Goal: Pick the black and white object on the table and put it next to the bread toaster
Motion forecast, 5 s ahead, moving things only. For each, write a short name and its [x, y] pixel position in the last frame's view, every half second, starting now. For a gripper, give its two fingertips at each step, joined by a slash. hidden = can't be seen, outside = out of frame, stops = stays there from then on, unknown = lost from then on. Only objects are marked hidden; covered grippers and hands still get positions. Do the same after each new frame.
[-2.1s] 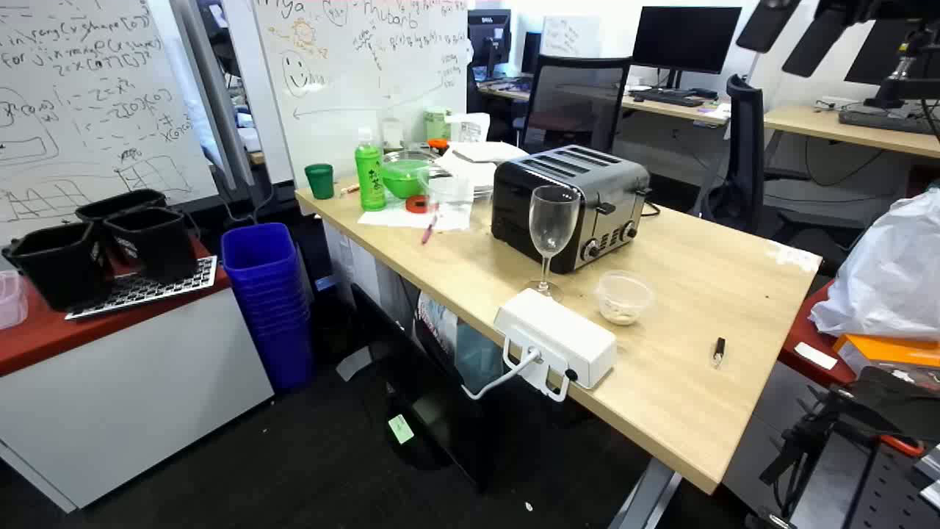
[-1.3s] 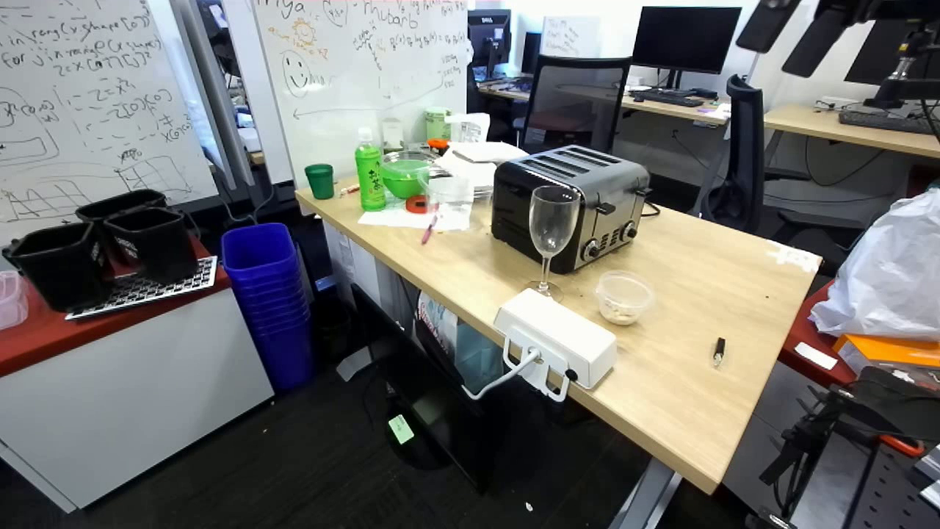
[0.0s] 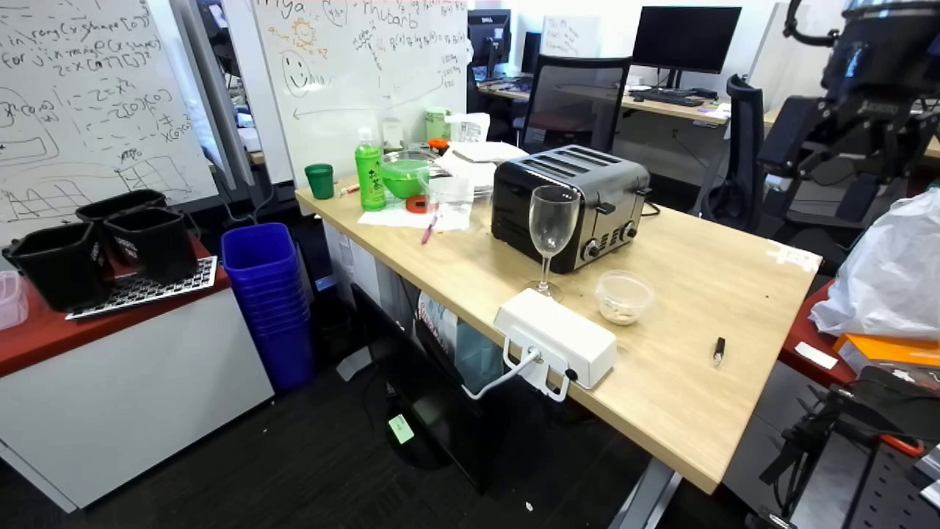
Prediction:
black and white marker: [718, 351] [718, 351] [718, 351] [718, 351] [718, 351] [718, 351] [720, 352] [724, 352] [724, 350] [710, 320] [691, 228]
gripper: [842, 220]/[774, 217] [845, 227]/[775, 223] [806, 261]/[733, 244] [778, 308]/[706, 286] [780, 345]/[710, 322] [773, 365]/[708, 337] [769, 371]/[710, 343] [747, 365]/[720, 352] [731, 355]/[723, 351] [712, 325]/[705, 322] [689, 232]/[682, 229]

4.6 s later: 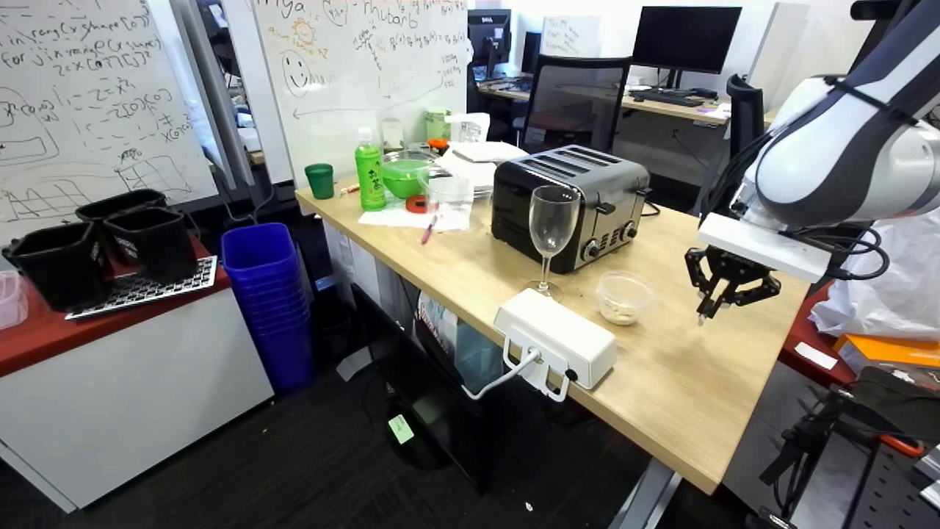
black and white marker: [707, 312] [687, 207] [664, 106] [657, 78] [653, 74] [602, 45] [536, 59] [496, 96] [490, 145] [483, 193] [476, 206]
gripper: [708, 315]/[701, 312] [688, 204]/[681, 200] [669, 77]/[662, 72] [662, 70]/[655, 64] [660, 69]/[653, 63] [614, 34]/[606, 28] [530, 54]/[523, 50] [491, 103]/[485, 101] [488, 163]/[482, 162] [482, 196]/[477, 196] [484, 199]/[479, 201]

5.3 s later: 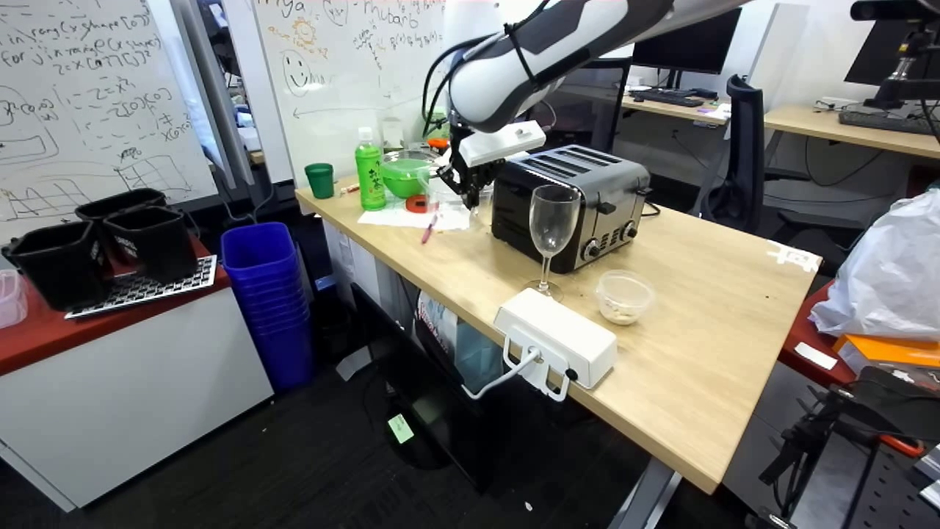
black and white marker: [472, 207] [473, 220] [472, 234] [473, 235] [477, 228] [486, 233] [498, 259] [492, 267] stops
gripper: [473, 202]/[468, 204] [472, 215]/[468, 218] [470, 232]/[467, 235] [473, 235]/[464, 243] [476, 218]/[452, 239] [486, 218]/[458, 243] [498, 242]/[467, 265] [496, 247]/[464, 269] [496, 247]/[464, 269] [491, 245]/[458, 267] [473, 228]/[438, 248]

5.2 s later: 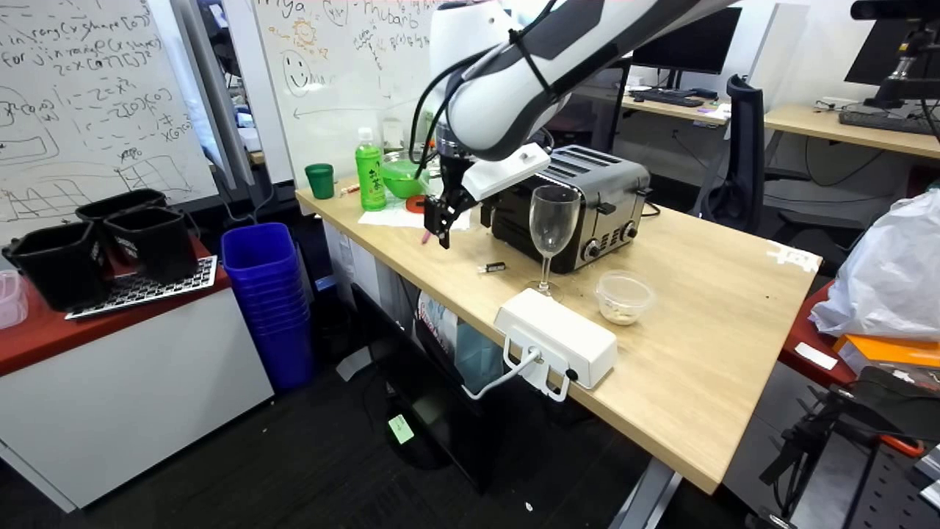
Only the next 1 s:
gripper: [482, 224]/[446, 244] [513, 230]/[477, 251] [530, 239]/[497, 263]

